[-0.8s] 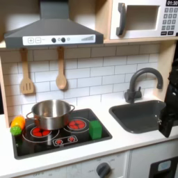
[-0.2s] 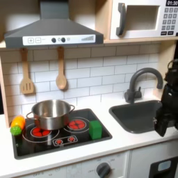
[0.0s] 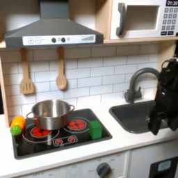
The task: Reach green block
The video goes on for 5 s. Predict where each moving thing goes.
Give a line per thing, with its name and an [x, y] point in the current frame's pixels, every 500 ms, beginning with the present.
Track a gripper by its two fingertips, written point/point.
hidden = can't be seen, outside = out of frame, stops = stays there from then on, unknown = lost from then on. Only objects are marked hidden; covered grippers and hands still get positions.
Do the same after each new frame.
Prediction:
gripper: [155, 132]/[171, 128] [138, 126]/[153, 123] [124, 121]/[139, 118] [112, 117]/[126, 114] [99, 115]/[113, 112] [90, 118]/[104, 115] [87, 121]/[101, 118] [86, 123]/[100, 120] [86, 124]/[100, 121] [85, 126]/[99, 123] [84, 127]/[98, 124]

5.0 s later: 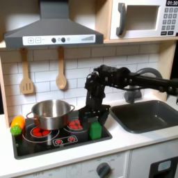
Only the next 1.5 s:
gripper: [84, 127]/[98, 124] [86, 128]/[99, 125] [85, 131]/[99, 128] [84, 134]/[98, 131]

